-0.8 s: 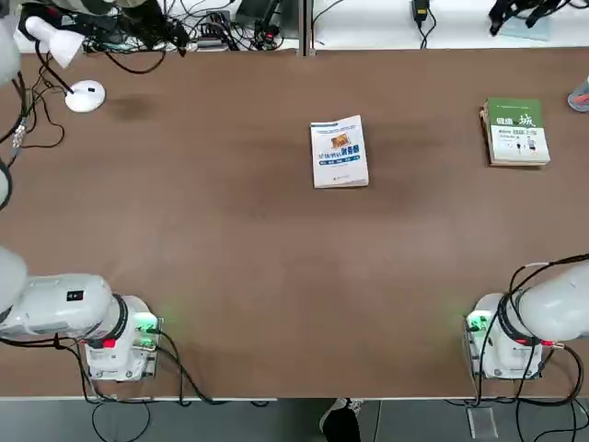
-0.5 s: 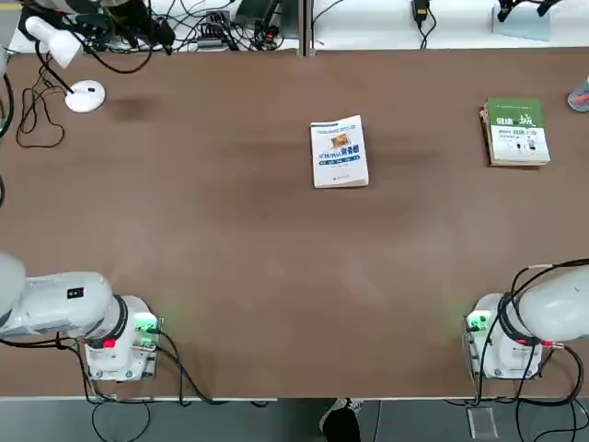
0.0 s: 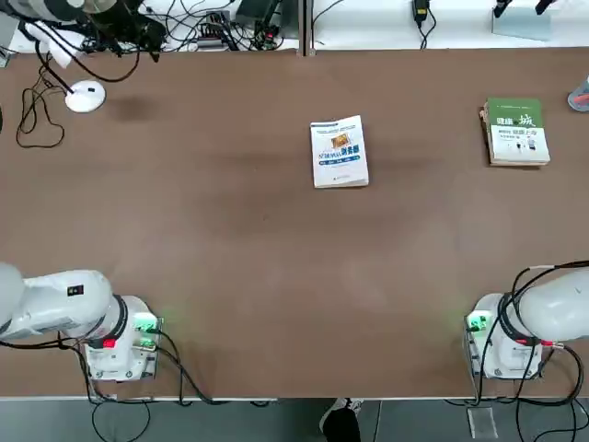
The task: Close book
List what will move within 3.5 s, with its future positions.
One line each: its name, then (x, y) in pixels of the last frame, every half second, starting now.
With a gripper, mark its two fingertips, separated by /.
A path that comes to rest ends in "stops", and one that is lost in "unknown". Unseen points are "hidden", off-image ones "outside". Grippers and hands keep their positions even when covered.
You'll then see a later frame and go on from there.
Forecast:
left gripper: (156, 62)/(120, 57) (138, 64)/(99, 62) (122, 53)/(82, 54) (107, 44)/(67, 48) (101, 43)/(59, 48) (94, 42)/(52, 48) stops
right gripper: (497, 18)/(538, 14) (496, 22)/(537, 19) (495, 26)/(535, 23) (493, 29)/(534, 26) stops

